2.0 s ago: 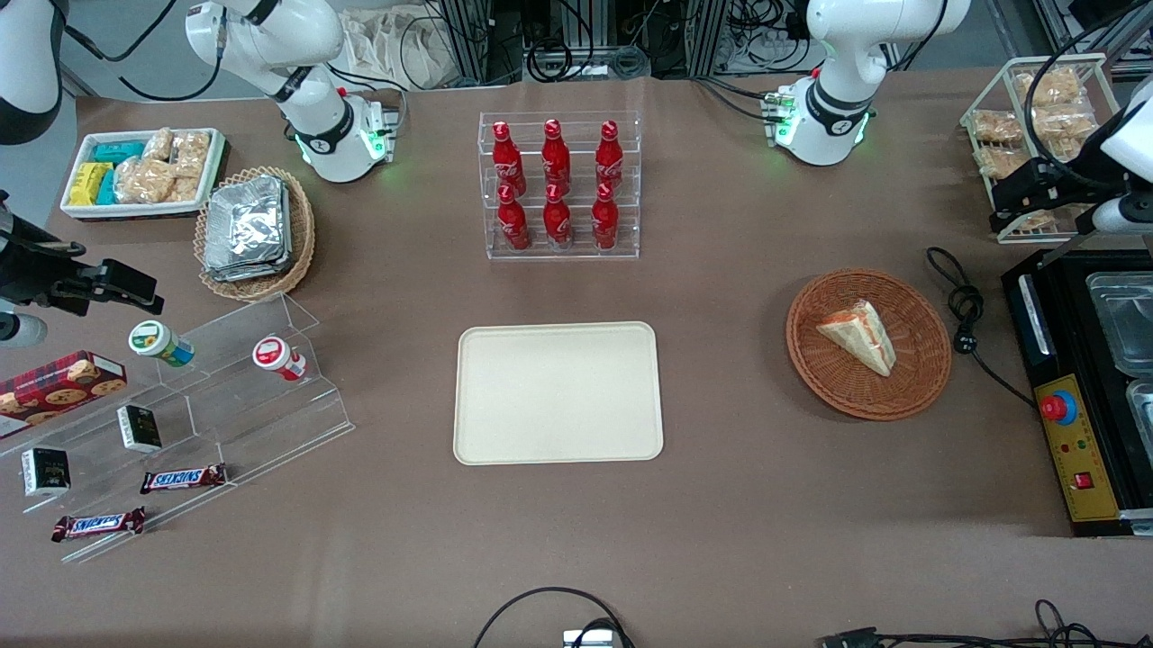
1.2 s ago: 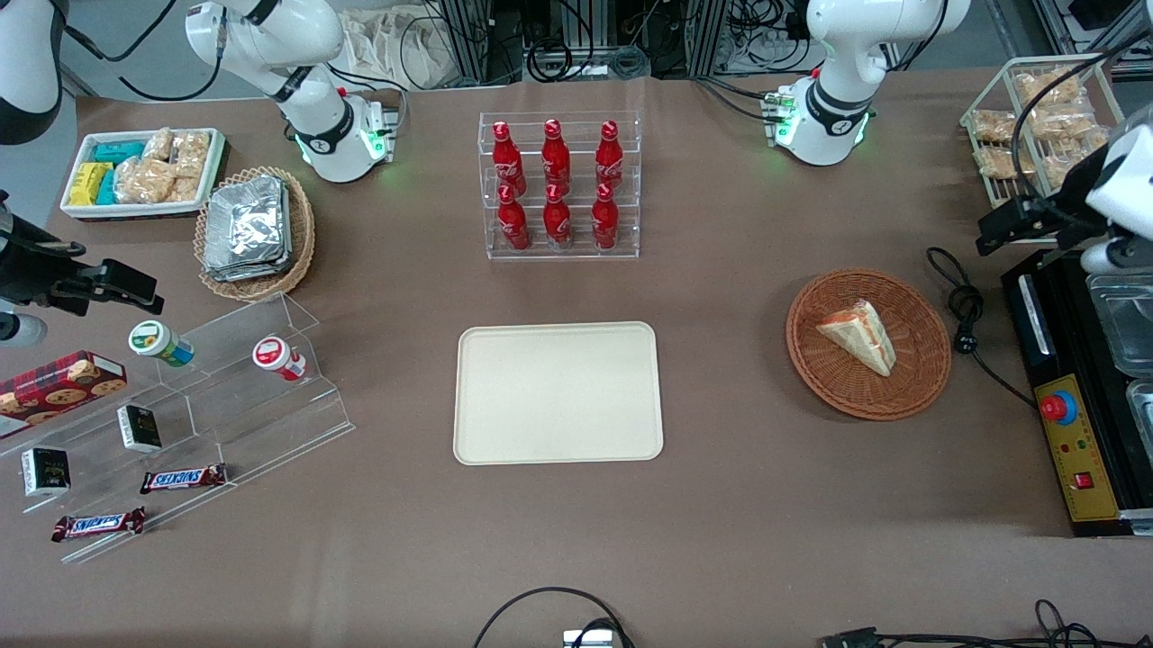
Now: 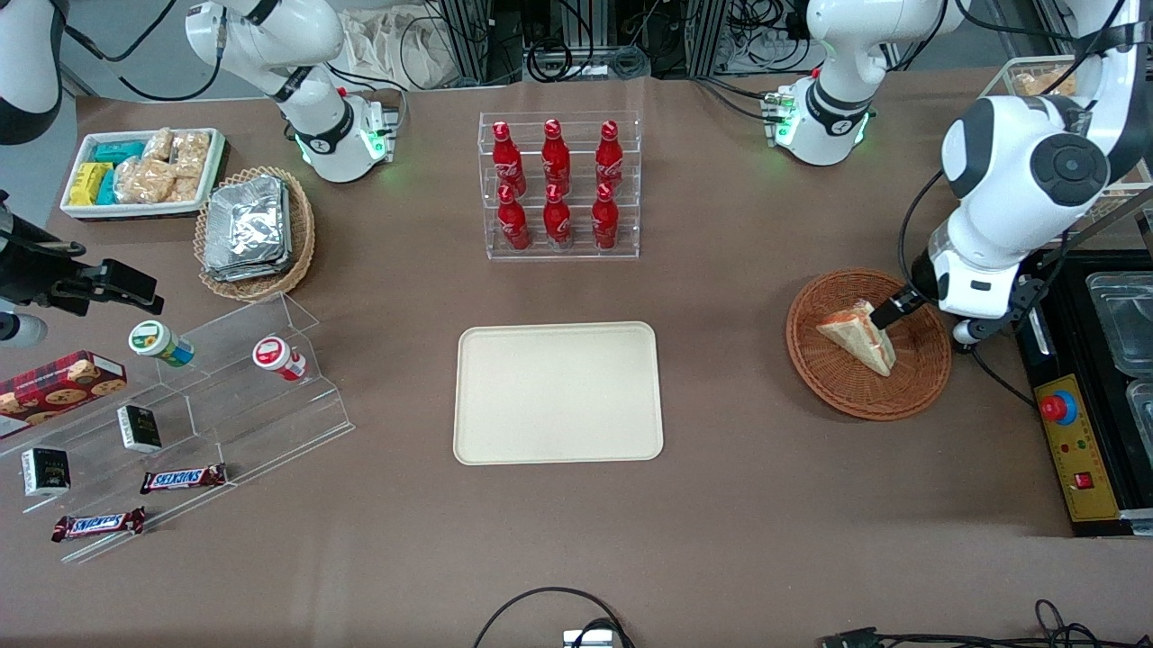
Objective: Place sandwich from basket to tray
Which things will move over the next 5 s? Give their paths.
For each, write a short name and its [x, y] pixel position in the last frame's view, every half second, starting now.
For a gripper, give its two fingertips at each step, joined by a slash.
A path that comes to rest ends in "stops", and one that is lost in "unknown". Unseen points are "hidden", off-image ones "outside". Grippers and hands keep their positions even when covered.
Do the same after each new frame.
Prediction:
triangular sandwich: [861, 335] [861, 335] [861, 335] [861, 335] [861, 335] [863, 335] [873, 337] [876, 344] [817, 356] [758, 367] [694, 373]
gripper: [878, 324]/[920, 294] [862, 324]/[897, 291] [856, 324]/[886, 291] [849, 334]/[877, 301] [841, 340]/[867, 308] [846, 333]/[857, 321] [864, 325]/[874, 316] [873, 323]/[886, 316] [812, 330]/[828, 327] [744, 338]/[761, 337] [689, 342]/[706, 343]

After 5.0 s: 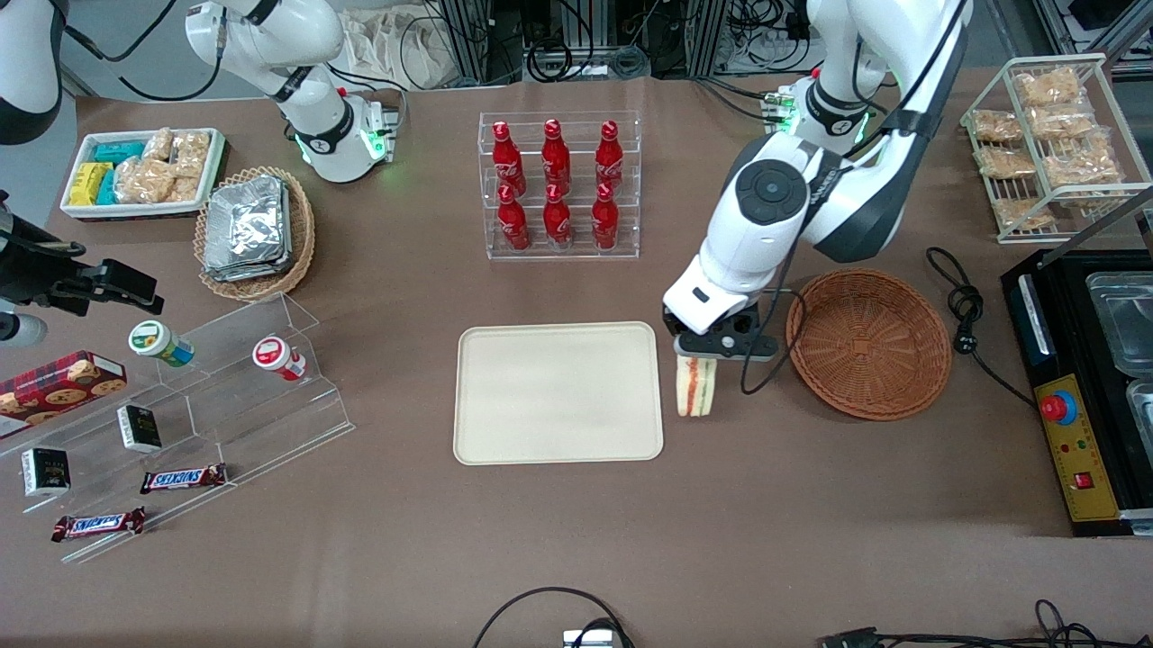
triangular sandwich: [695, 373] [653, 376] [635, 385] [612, 382] stops
gripper: [690, 342]/[707, 343] [646, 345]/[662, 346] [632, 360]/[648, 360] [605, 358]/[620, 358] [606, 359]/[624, 360] [594, 356]/[630, 358] [589, 377]/[632, 375] [622, 399]/[671, 389] [699, 414]/[750, 394] [826, 428]/[883, 402] [930, 411]/[992, 388]

